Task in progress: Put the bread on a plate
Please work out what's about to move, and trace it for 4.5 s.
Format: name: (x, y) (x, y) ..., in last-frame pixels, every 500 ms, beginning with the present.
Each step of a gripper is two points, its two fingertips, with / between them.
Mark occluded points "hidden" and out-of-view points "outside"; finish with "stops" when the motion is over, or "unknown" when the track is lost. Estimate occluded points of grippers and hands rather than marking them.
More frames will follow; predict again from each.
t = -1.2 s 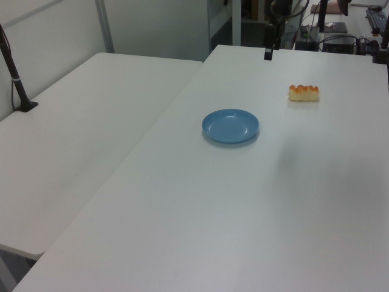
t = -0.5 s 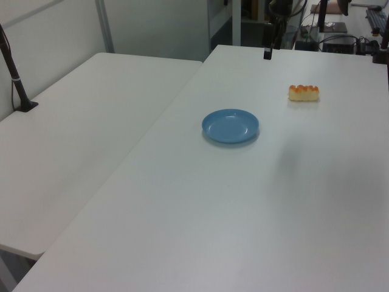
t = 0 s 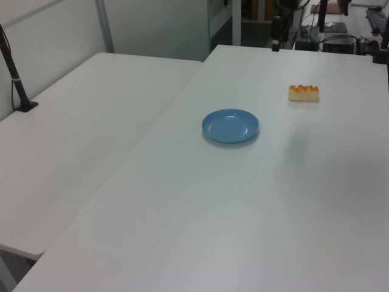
bread with orange top: (303, 93) (303, 93) (303, 93) (303, 93) (301, 90) (270, 86) (243, 100) (233, 120) (232, 126) (232, 126)
gripper: (285, 41)/(277, 51) (300, 52)/(294, 63) (303, 71)/(300, 84) (306, 86)/(305, 99) (303, 93)/(303, 98) (270, 83)/(269, 88) (243, 100)/(239, 106) (237, 112)/(231, 123) (239, 94)/(229, 105) (272, 59)/(261, 70)

